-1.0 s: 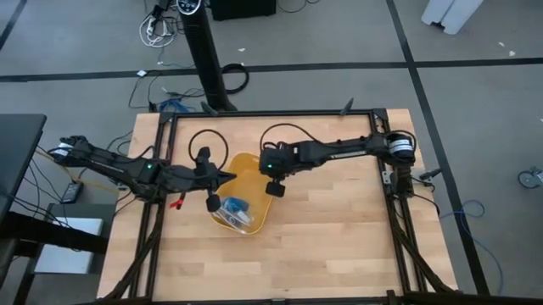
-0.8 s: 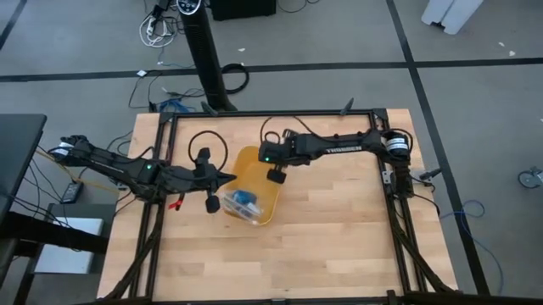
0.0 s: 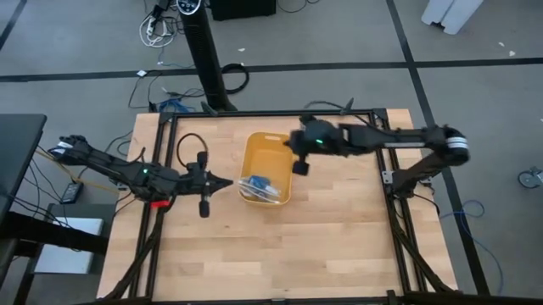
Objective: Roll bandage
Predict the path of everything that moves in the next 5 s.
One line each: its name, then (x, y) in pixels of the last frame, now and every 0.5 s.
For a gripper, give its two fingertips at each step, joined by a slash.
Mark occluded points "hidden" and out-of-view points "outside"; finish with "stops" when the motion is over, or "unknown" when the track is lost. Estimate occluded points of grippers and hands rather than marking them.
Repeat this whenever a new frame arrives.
robot's left gripper: (234, 182)/(234, 182) (233, 184)/(233, 184) (217, 176)/(217, 176) (213, 177)/(213, 177) (213, 175)/(213, 175) (213, 174)/(213, 175) (213, 175)/(213, 175) (213, 175)/(213, 175) (213, 173)/(213, 173) stops
robot's right gripper: (284, 142)/(284, 142) (306, 168)/(306, 168) (330, 169)/(330, 169) (338, 167)/(338, 167) (343, 168)/(343, 168) (338, 167)/(338, 167) stops

